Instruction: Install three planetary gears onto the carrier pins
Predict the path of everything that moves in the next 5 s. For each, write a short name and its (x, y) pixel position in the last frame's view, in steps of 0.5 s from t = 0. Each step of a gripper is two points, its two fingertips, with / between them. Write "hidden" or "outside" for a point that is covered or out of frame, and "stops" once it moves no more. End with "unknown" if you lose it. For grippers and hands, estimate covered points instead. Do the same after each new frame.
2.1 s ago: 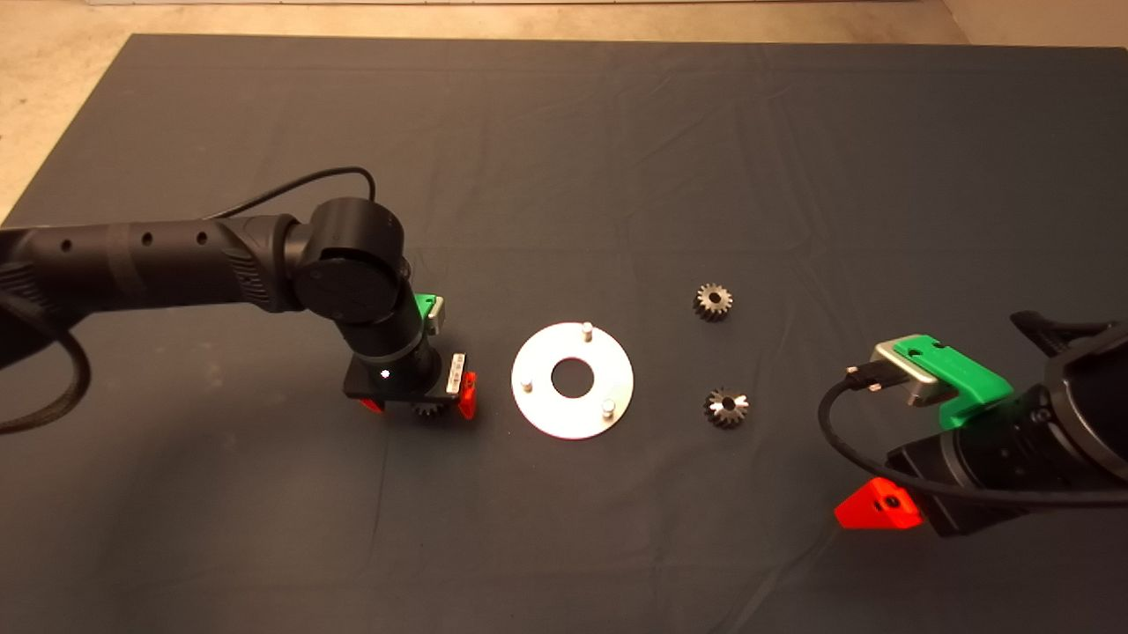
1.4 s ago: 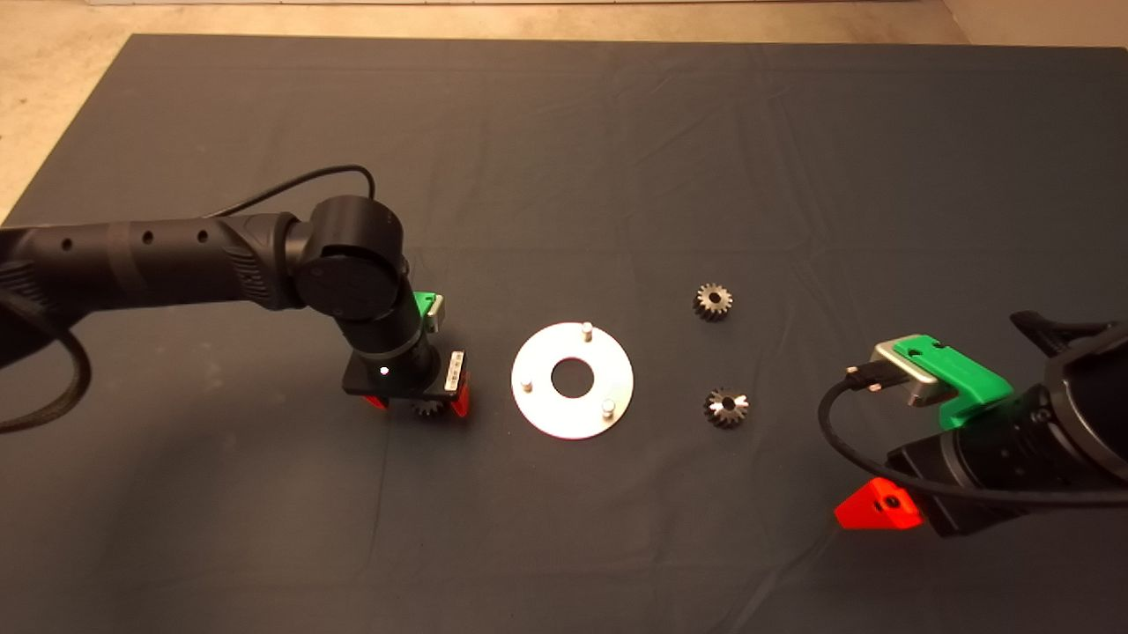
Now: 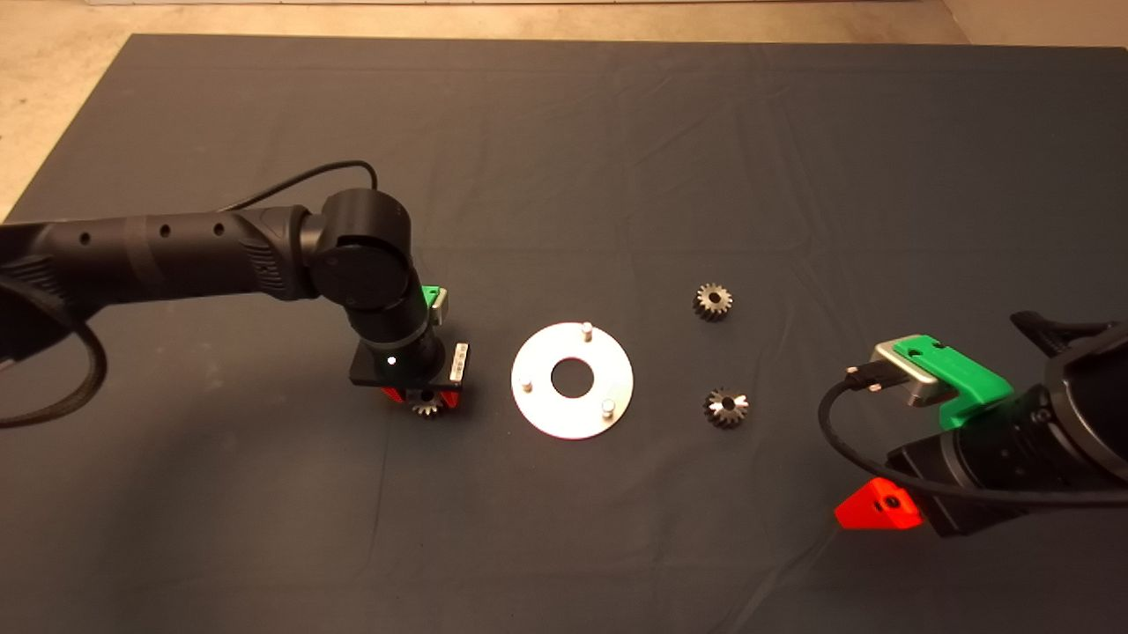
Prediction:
small metal gear: (425, 400) (425, 400) (425, 400) (434, 406) (467, 391) (499, 389) (512, 388) (516, 385) (520, 384) stops
robot's left gripper: (409, 402)/(448, 403) (414, 402)/(446, 402) (415, 401)/(444, 402) (423, 410)/(453, 411) (455, 393)/(485, 396) (489, 389)/(520, 393) (505, 388)/(536, 393) (506, 383)/(536, 388) (510, 383)/(541, 388) stops

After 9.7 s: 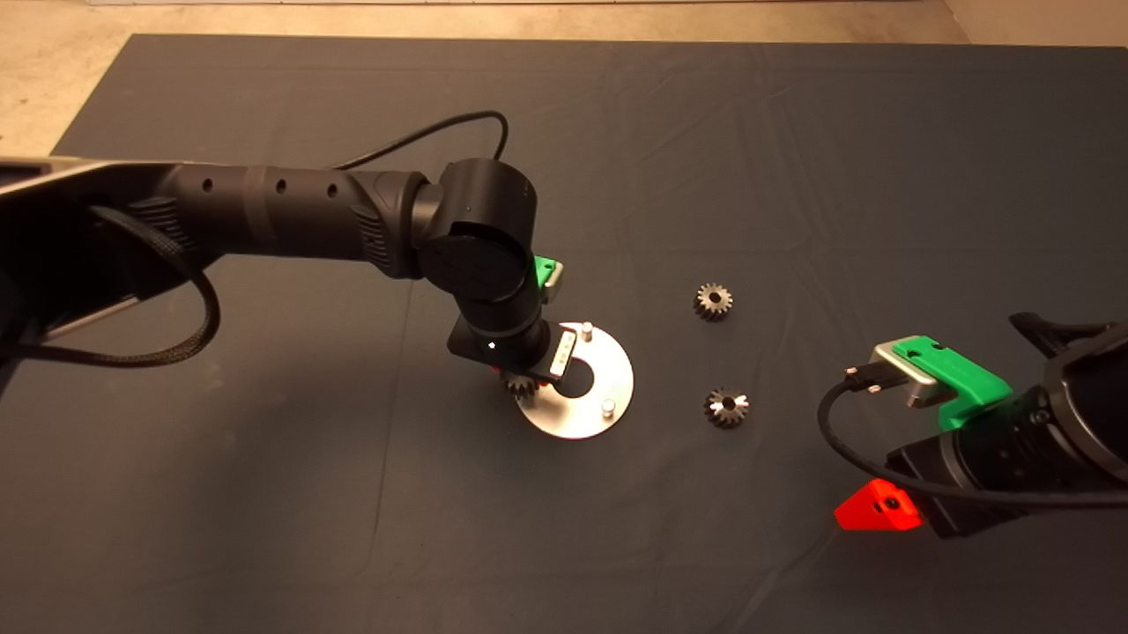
robot's left gripper: (512, 374)/(541, 381) (512, 374)/(540, 381) (514, 371)/(543, 378) (515, 368)/(543, 375) (520, 374)/(548, 381) (519, 379)/(548, 386) (520, 373)/(548, 381) (516, 371)/(544, 379) (509, 370)/(541, 379) (492, 369)/(524, 378) (452, 419)/(497, 429)

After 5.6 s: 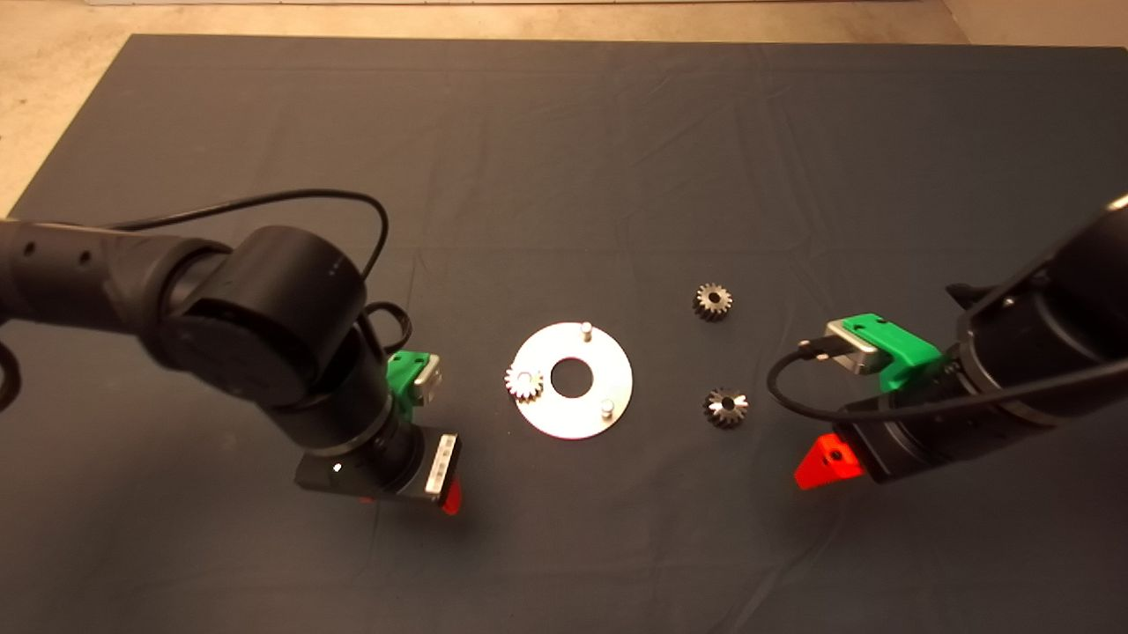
robot's left gripper: (378, 501)/(447, 506) (300, 579)/(386, 579) (250, 618)/(342, 614) (242, 625)/(334, 624) (240, 626)/(331, 631) (238, 630)/outside outside outside stops
robot's right gripper: (811, 488)/(901, 463) (757, 471)/(840, 449) (749, 466)/(819, 431) (746, 450)/(800, 401) (738, 428)/(778, 366) (727, 444)/(760, 378) (725, 453)/(757, 387) (727, 444)/(760, 379) (730, 441)/(763, 378) (729, 442)/(758, 384) (730, 439)/(756, 389)

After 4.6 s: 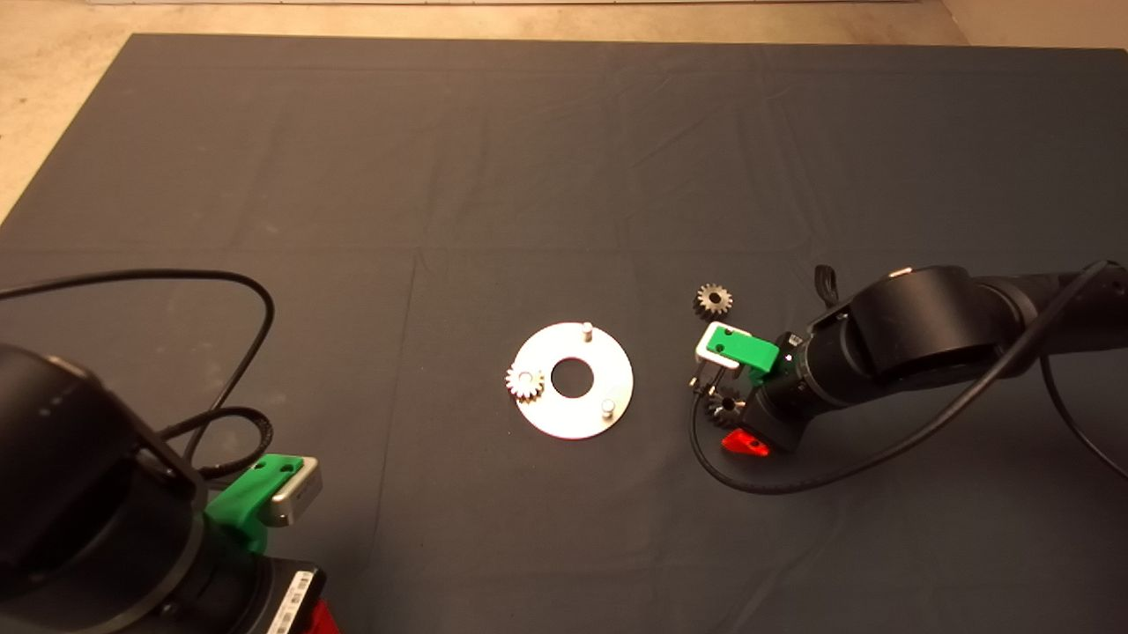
small metal gear: (726, 407) (726, 407) (725, 407) (724, 407) (723, 405) (722, 402) (721, 398) (712, 391) (677, 386) (654, 386) (630, 386)
robot's right gripper: (729, 441)/(758, 384) (730, 439)/(755, 389) (727, 433)/(750, 390) (721, 437)/(740, 401) (713, 430)/(731, 398) (712, 421)/(728, 394) (713, 419)/(729, 395) (707, 404)/(725, 380) (664, 408)/(682, 383) (632, 414)/(651, 388) (605, 406)/(625, 380)

